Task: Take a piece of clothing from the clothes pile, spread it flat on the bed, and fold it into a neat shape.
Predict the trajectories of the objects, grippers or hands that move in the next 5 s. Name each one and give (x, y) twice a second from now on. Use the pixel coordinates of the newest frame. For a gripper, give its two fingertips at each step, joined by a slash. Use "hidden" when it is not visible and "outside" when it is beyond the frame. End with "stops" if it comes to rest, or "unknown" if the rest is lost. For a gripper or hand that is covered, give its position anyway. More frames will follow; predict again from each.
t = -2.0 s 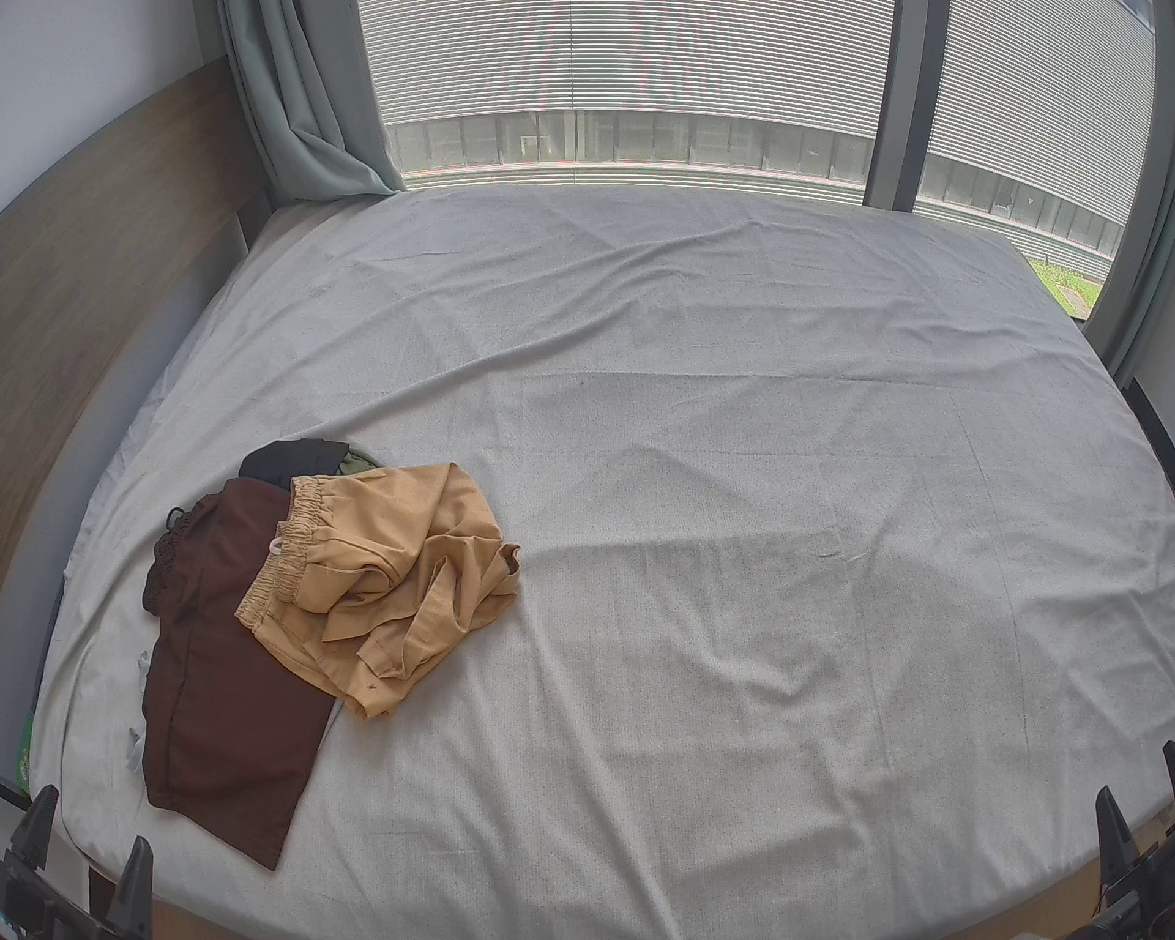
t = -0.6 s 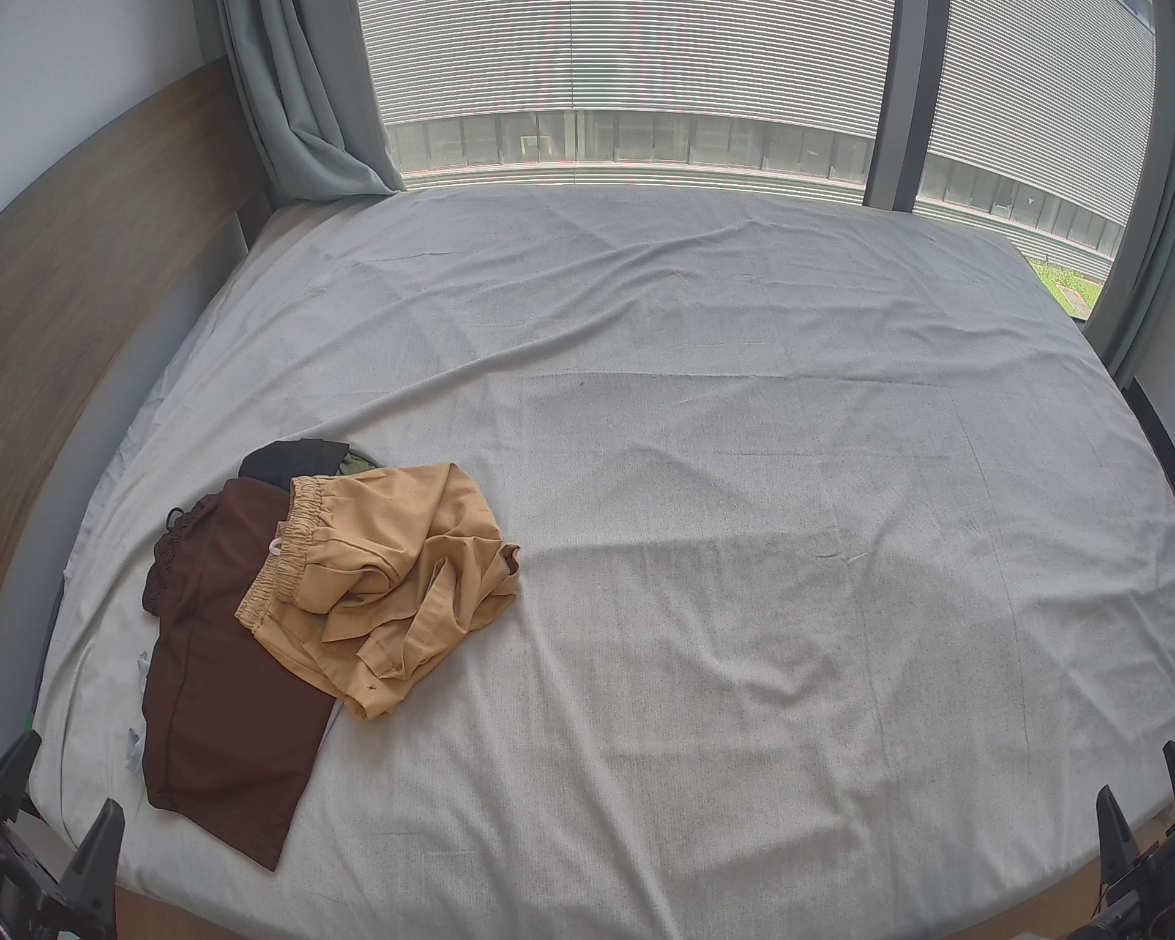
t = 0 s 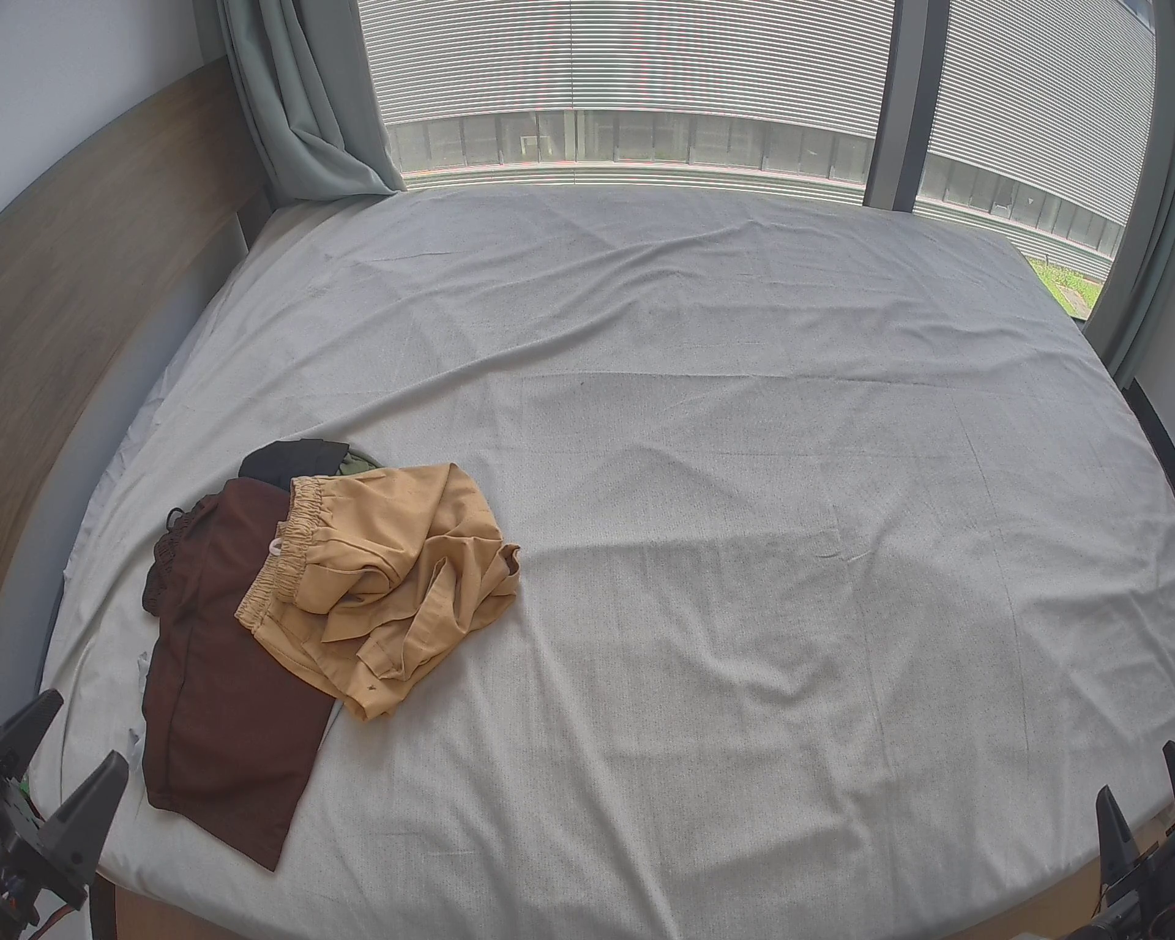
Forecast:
robot's left gripper: (60, 695)/(119, 757) (89, 637)/(145, 671) (126, 621)/(184, 649) (165, 561)/(215, 580) (202, 560)/(249, 565) (225, 538)/(273, 540) (245, 535)/(292, 536) (255, 534)/(302, 533) (267, 540)/(313, 539) (286, 548)/(330, 548) (310, 563)/(352, 565)

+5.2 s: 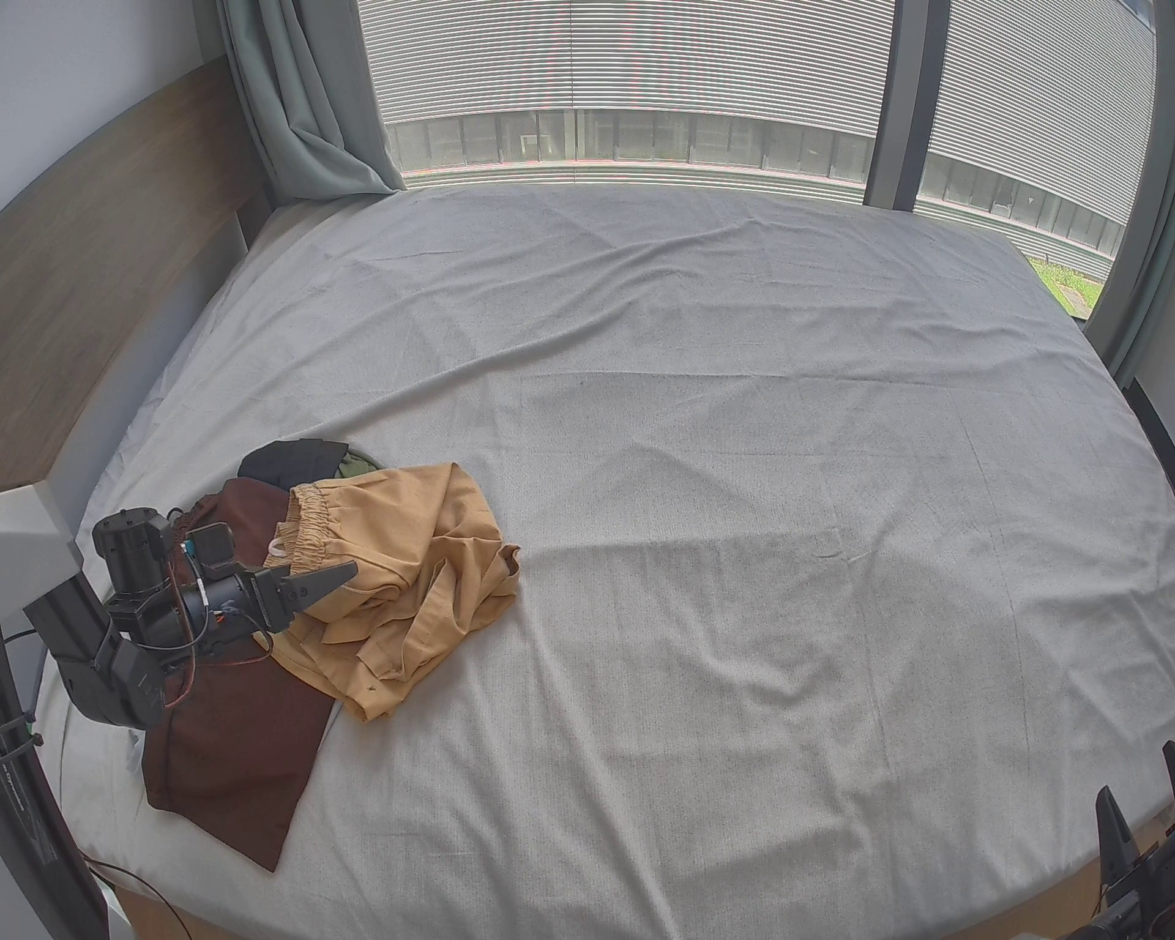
tan drawstring shorts: (386, 578) (386, 578) (387, 578) (388, 581) (388, 583) (387, 580) (388, 578) (390, 577) (407, 573) (445, 570) (484, 566)
robot's left gripper: (312, 567)/(355, 570) (318, 559)/(361, 562) (330, 564)/(374, 569) (349, 573)/(352, 573) (342, 553)/(344, 552) (333, 536)/(335, 535) (334, 501)/(335, 499) (330, 478)/(332, 475) (332, 436)/(333, 433) (353, 392)/(354, 386) (415, 357)/(416, 350)

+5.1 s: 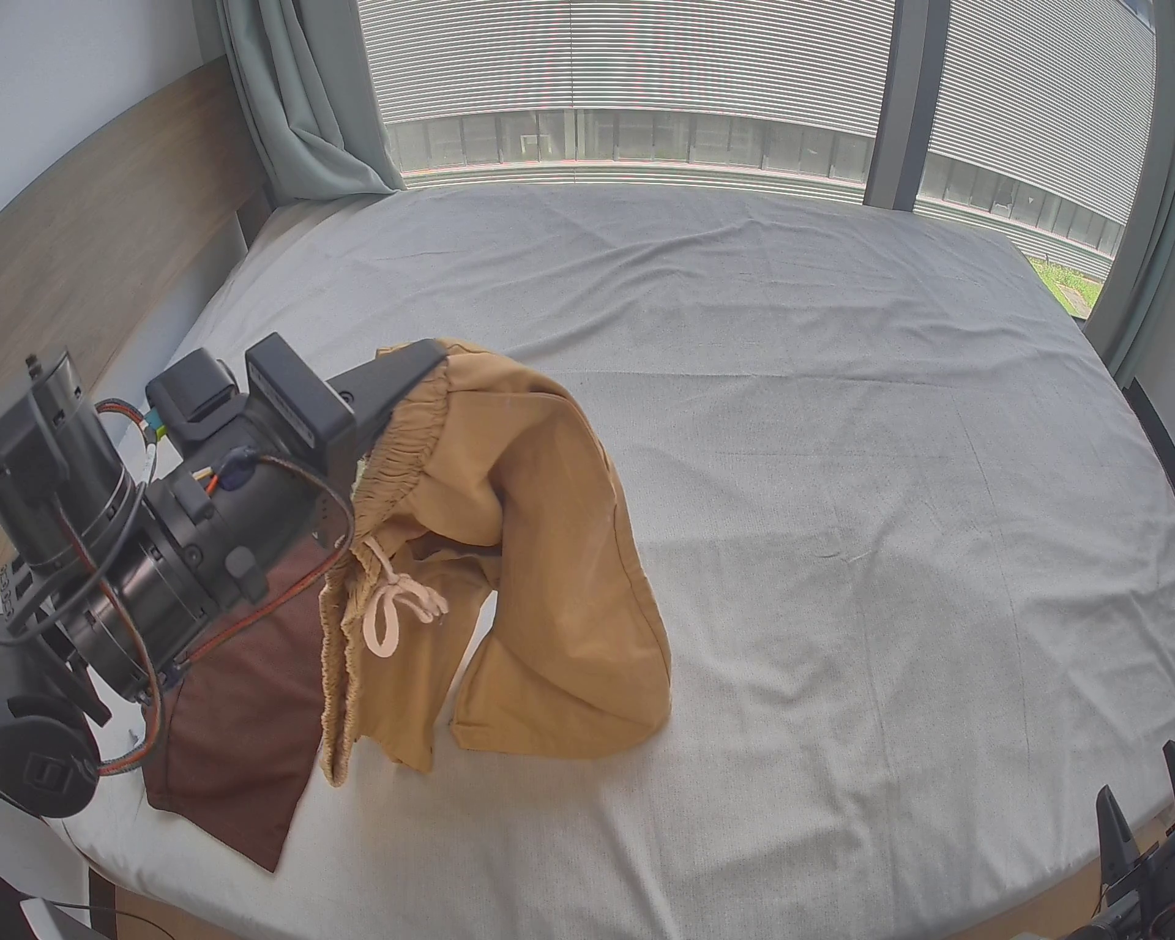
tan drawstring shorts: (492, 566) (529, 577) (587, 600) (652, 621) (738, 621) (823, 561) (738, 586) (683, 622) (655, 640) (642, 644) (632, 647)
robot's left gripper: (436, 361)/(438, 354) (531, 371)/(534, 365) (671, 395)/(676, 388) (792, 415)/(797, 409) (910, 389)/(915, 382) (952, 218)/(956, 208) (725, 352)/(729, 345) (594, 443)/(597, 439) (510, 504)/(512, 501) (441, 519)/(443, 516) (407, 545)/(409, 542)

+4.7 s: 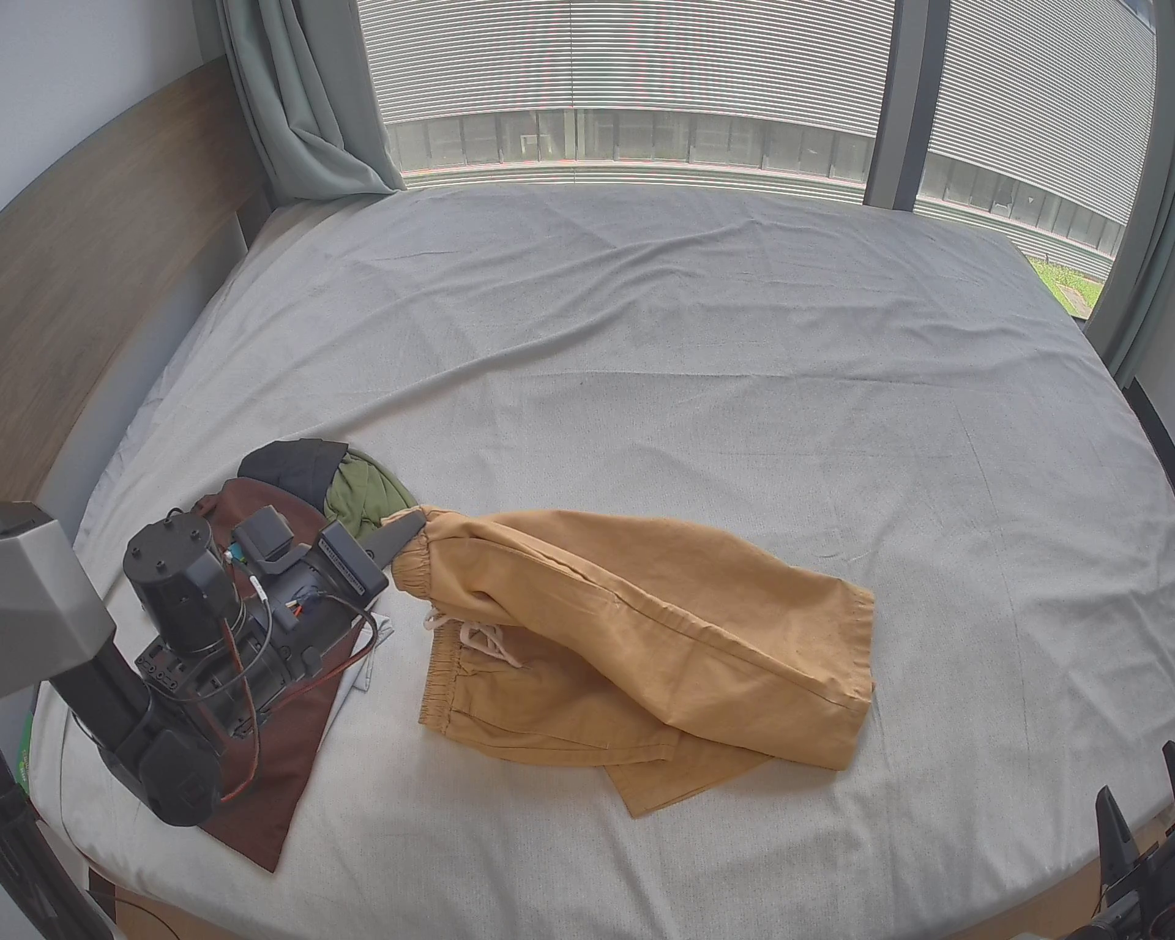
tan drawstring shorts: (635, 644) (631, 649) (627, 652) (625, 650) (619, 645) (607, 638) (595, 631) stops
robot's left gripper: (418, 524)/(420, 521) (396, 542)/(399, 540) (390, 541)/(392, 538) (390, 538)/(392, 536) (384, 524)/(386, 521) (374, 498)/(377, 495) (369, 487)/(371, 484) stops
robot's right gripper: (1105, 788)/(1167, 744) (1105, 788)/(1167, 744) (1104, 788)/(1167, 744) (1143, 754)/outside (1158, 688)/outside (1106, 598)/(1118, 561) (1009, 583)/(1031, 557) (937, 601)/(971, 584) (869, 647)/(915, 639) (840, 665)/(888, 666) (816, 681)/(865, 686)

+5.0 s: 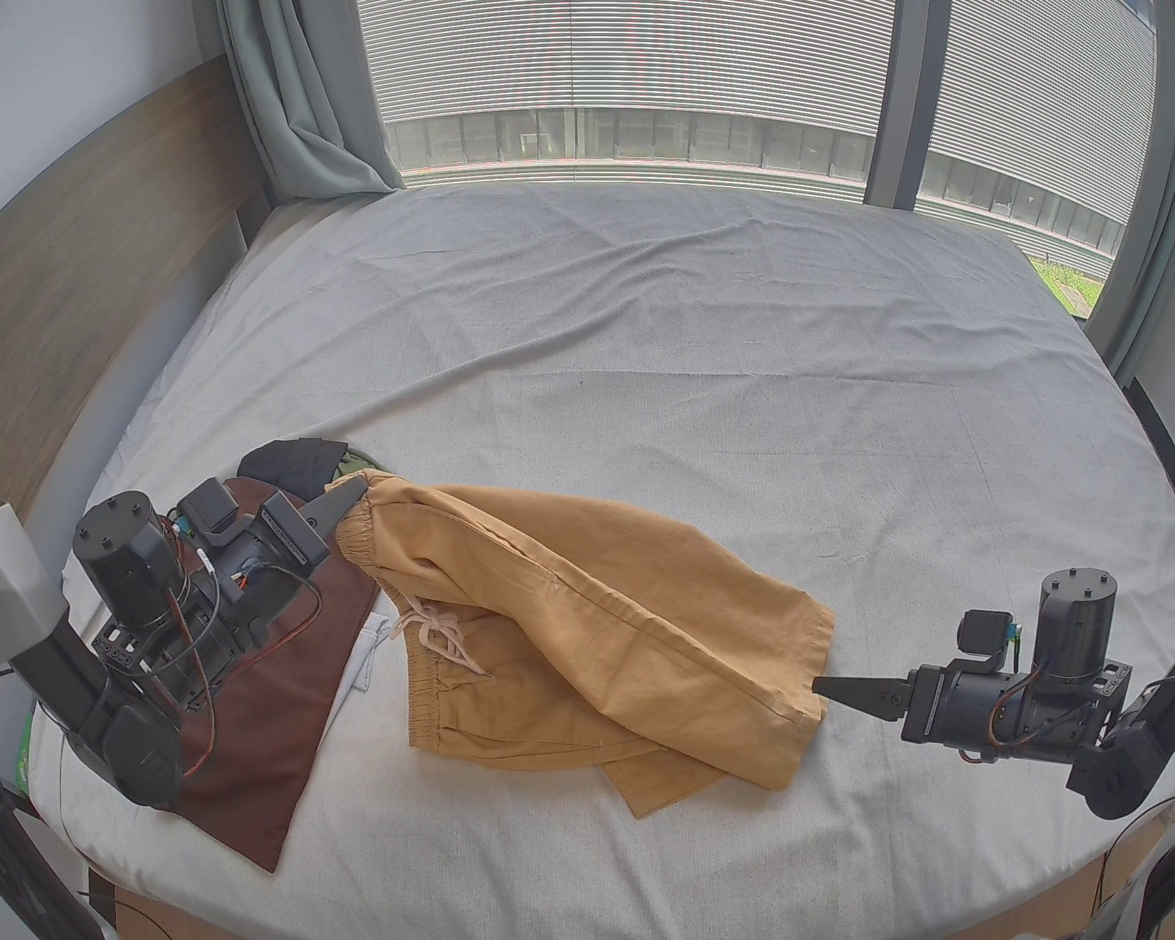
robot's left gripper: (361, 489)/(363, 486) (362, 491)/(365, 488) (364, 496)/(366, 493) (368, 505)/(370, 502) (369, 508)/(371, 505) (373, 516)/(376, 513) (372, 515)/(375, 512) (369, 513)/(371, 510) (369, 514)/(371, 512) (357, 488)/(358, 485) (345, 487)/(347, 486)
robot's right gripper: (816, 681)/(865, 686) (799, 677)/(846, 686) (783, 705)/(831, 714) (772, 719)/(821, 729) (749, 713)/(797, 729) (739, 691)/(784, 710) (722, 688)/(767, 707) (727, 694)/(750, 704) (746, 679)/(749, 680) (763, 629)/(765, 630) (765, 585)/(767, 586)

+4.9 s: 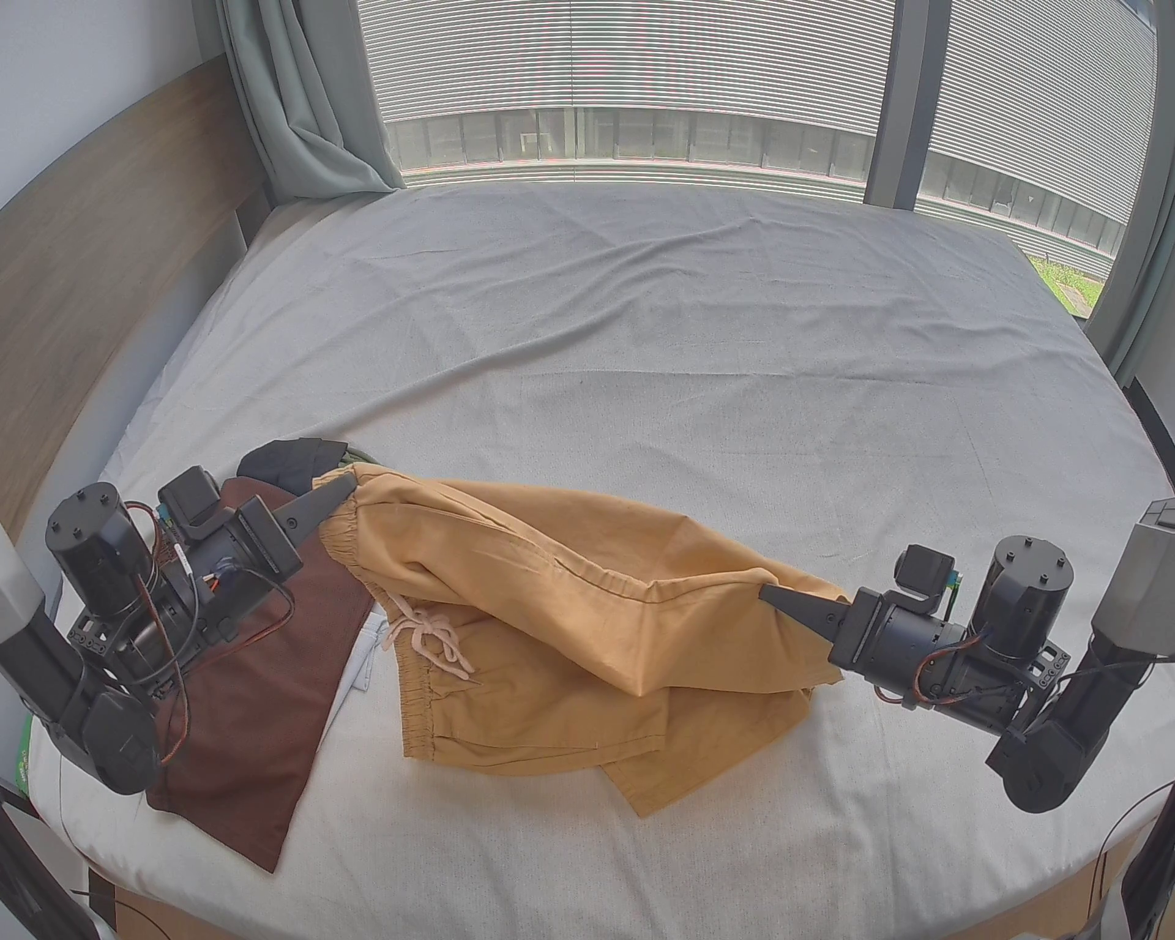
tan drawstring shorts: (582, 619) (578, 619) (576, 615) (574, 608) (574, 602) (574, 598) (574, 597) (575, 595) (573, 593) stops
robot's left gripper: (349, 485)/(351, 484) (341, 489)/(343, 487) (337, 474)/(339, 473) (316, 462)/(318, 460) (308, 464)/(310, 463) (301, 472)/(303, 471) stops
robot's right gripper: (764, 587)/(766, 588) (769, 568)/(771, 569) (773, 556)/(775, 557) (791, 530)/(793, 531) (803, 509)/(804, 511) (816, 498)/(817, 499) (825, 491)/(826, 492) (831, 483)/(832, 485) (834, 479)/(836, 480) (836, 477)/(838, 478) (830, 455)/(832, 457)

